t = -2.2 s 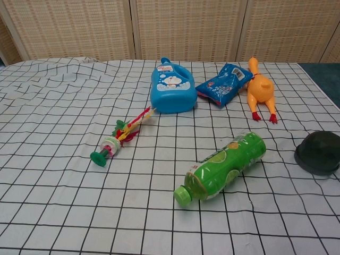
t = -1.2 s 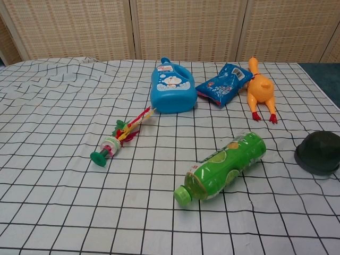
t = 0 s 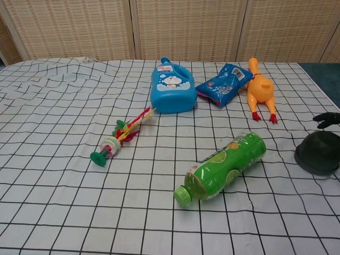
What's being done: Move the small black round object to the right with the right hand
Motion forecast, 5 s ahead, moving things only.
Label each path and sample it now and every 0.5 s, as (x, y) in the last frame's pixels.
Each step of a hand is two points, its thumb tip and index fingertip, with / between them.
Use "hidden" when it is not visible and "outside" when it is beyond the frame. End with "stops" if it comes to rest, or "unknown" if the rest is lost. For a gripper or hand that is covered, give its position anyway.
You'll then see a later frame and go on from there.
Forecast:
black dome dice cup cover: (320, 151) (320, 151) (320, 151) (320, 151) (320, 151) (321, 148) (324, 115) (335, 83) (339, 78) (339, 74) (339, 87)
black round dice cup base: (317, 158) (317, 158) (317, 158) (317, 158) (317, 158) (317, 154) (318, 122) (333, 87) (338, 81) (339, 76) (339, 88)
right black robot hand: (339, 173)/(313, 119) (332, 176)/(302, 121) (335, 175)/(306, 120) (333, 177)/(303, 124) (324, 175)/(296, 124) (325, 170)/(301, 134) (324, 139)/(306, 101) (335, 106)/(327, 64) (339, 99)/(336, 59) (339, 92)/(339, 53) outside

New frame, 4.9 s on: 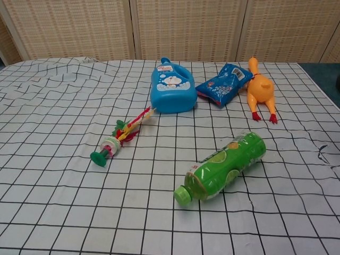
black dome dice cup cover: (339, 84) (339, 95) (329, 89) hidden (338, 97) (339, 117) (339, 127) (338, 133) (336, 137) (337, 138) (337, 134)
black round dice cup base: (339, 85) (339, 97) (324, 96) hidden (336, 101) (339, 119) (339, 131) (337, 138) (334, 144) stops
right black robot hand: outside outside (329, 118)/(312, 73) outside (339, 119)/(329, 80) (339, 137)/(337, 103) (339, 148)/(334, 114) (339, 152)/(334, 117) (339, 155)/(336, 114) outside (339, 151)/(325, 124)

